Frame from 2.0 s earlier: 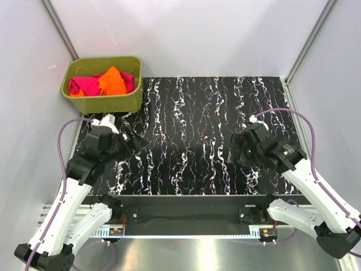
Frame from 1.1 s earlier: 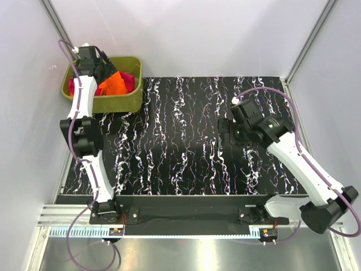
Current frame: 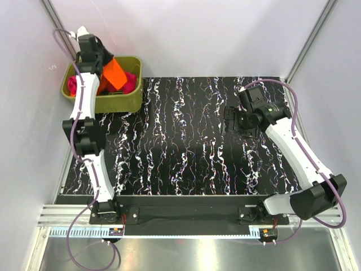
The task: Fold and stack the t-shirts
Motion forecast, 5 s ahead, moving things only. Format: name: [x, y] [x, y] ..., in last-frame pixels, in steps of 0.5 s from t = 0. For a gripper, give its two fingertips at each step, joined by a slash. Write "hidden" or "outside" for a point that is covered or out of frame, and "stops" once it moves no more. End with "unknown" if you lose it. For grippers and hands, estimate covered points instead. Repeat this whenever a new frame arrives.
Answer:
orange t-shirt: [109, 77] [146, 75] [160, 118] [161, 122] [161, 122] [161, 122] [171, 109] [184, 92] [221, 133] [229, 174] [229, 174]
robot's left gripper: [111, 54]/[111, 54] [133, 28]/[133, 28] [180, 147]/[188, 147] [120, 134]/[136, 127] [122, 132]/[139, 125] [125, 123]/[139, 120] [128, 112]/[139, 108] [119, 88]/[135, 84] [126, 99]/[141, 95] [180, 133]/[191, 135] [193, 146]/[203, 148]
robot's right gripper: [223, 134]/[242, 137] [221, 138]/[240, 141] [219, 152]/[236, 156] [204, 147]/[216, 153] [198, 141]/[207, 146] [196, 135]/[203, 139] [201, 129]/[201, 129] [218, 45]/[218, 45] [228, 97]/[234, 99] [230, 139]/[246, 146] [236, 152]/[246, 160]

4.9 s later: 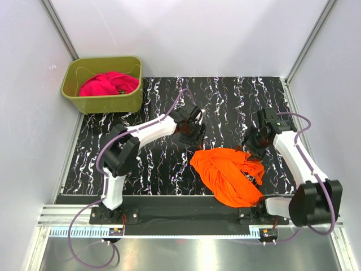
orange t-shirt: [229, 174] [229, 174] [224, 162] [202, 115] [199, 143] [205, 156] [205, 156] [205, 156] [205, 156] [205, 156] [205, 152]
robot's left gripper: [192, 145]/[202, 148] [197, 155]/[204, 157] [196, 148]/[196, 148] [171, 83]/[172, 83] [149, 128]/[160, 127] [156, 132]/[169, 133] [191, 114]/[200, 115] [200, 118]/[210, 119] [199, 117]/[206, 118] [201, 117]/[201, 117] [178, 95]/[178, 95]
robot's right gripper: [237, 151]/[247, 159] [238, 156]/[247, 163] [242, 149]/[242, 149] [263, 90]/[263, 90] [239, 150]/[239, 150] [228, 150]/[238, 158] [228, 149]/[236, 156] [228, 159]/[236, 166] [227, 157]/[235, 165] [229, 157]/[235, 164] [234, 145]/[236, 148]

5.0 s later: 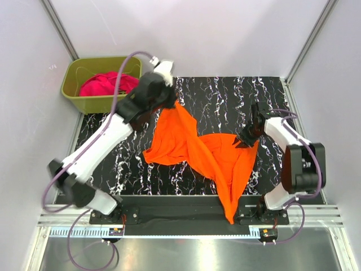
orange t-shirt: [205, 152] [210, 162] [211, 142] [210, 144] [209, 146] [209, 146] [208, 146] [204, 144] [200, 143] [197, 142] [197, 142]
robot's left gripper: [176, 97]/[176, 97] [152, 146]/[152, 146] [145, 112]/[145, 112] [139, 134]/[139, 134] [141, 137]/[141, 137] [138, 137]/[138, 137] [141, 140]/[141, 140] [142, 140]/[142, 140] [142, 139]/[142, 139] [143, 140]/[143, 140] [146, 141]/[146, 141]
robot's right gripper: [234, 145]/[236, 147] [232, 145]/[233, 146] [231, 108]/[234, 110] [238, 146]/[246, 152] [229, 157]/[235, 163] [228, 139]/[236, 146] [241, 165]/[249, 172] [234, 134]/[242, 140] [204, 115]/[211, 119] [235, 123]/[244, 129] [244, 166]/[248, 172]

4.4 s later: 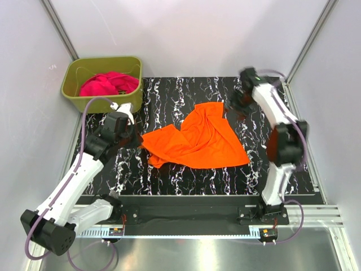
orange t-shirt: [197, 142] [197, 142] [197, 142] [197, 142] [194, 133] [197, 103] [227, 133] [222, 159] [218, 152] [218, 145] [218, 143]
robot's left gripper: [142, 139]/[142, 139] [145, 141]/[145, 141] [146, 141]/[146, 141] [146, 140]/[146, 140] [145, 121]/[145, 121] [140, 80]/[140, 80] [80, 109]/[80, 109] [162, 83]/[162, 83] [172, 88]/[172, 88] [172, 85]/[172, 85] [175, 86]/[175, 86]
robot's right gripper: [226, 115]/[236, 120] [243, 167]/[248, 172] [244, 162]/[248, 167] [245, 162]/[246, 163] [254, 129]/[254, 129] [308, 54]/[308, 54] outside [299, 90]/[299, 90] [271, 103]/[271, 103] [272, 93]/[272, 93] [274, 96]/[274, 96]

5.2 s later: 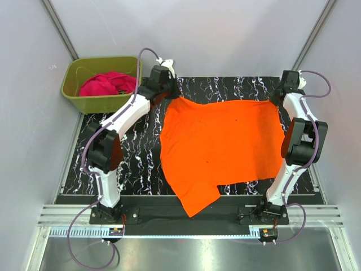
orange t-shirt: [218, 145] [218, 151] [218, 156] [215, 146] [212, 140] [209, 136] [205, 131] stops
robot's left gripper: [180, 93]/[180, 93] [177, 112]/[177, 112] [173, 126]/[173, 126] [167, 77]/[167, 77] [168, 69]/[168, 69] [157, 58]/[168, 58] [156, 114]/[164, 115] [157, 173]/[164, 172] [159, 177]/[168, 173] [165, 171]/[166, 170] [163, 167]/[163, 167]
robot's right gripper: [272, 101]/[272, 101] [273, 107]/[273, 107] [273, 116]/[273, 116] [273, 100]/[273, 100] [270, 98]/[270, 98] [266, 88]/[272, 94] [262, 118]/[270, 127] [255, 148]/[264, 157] [258, 150]/[268, 158] [261, 151]/[270, 158] [260, 150]/[266, 155]

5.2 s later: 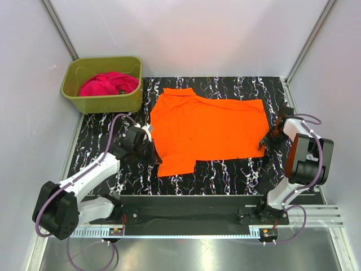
orange t-shirt: [204, 130] [204, 130] [204, 131] [203, 130] [202, 130] [202, 130] [202, 130] [202, 130] [203, 118] [206, 80] [206, 83]
robot's left gripper: [162, 162]/[162, 162] [161, 160]/[161, 160] [160, 160]/[160, 160] [161, 159]/[161, 159] [162, 153]/[162, 153] [162, 153]/[162, 153] [162, 153]/[162, 153] [162, 153]/[162, 153] [158, 128]/[158, 128] [148, 36]/[148, 36] [145, 67]/[145, 67]
robot's right gripper: [260, 150]/[265, 154] [265, 155]/[265, 155] [259, 152]/[264, 155] [257, 147]/[257, 147] [243, 132]/[249, 135] [242, 143]/[245, 147] [246, 141]/[249, 145] [244, 140]/[245, 141] [256, 120]/[256, 120] [298, 30]/[298, 30] [295, 83]/[295, 83]

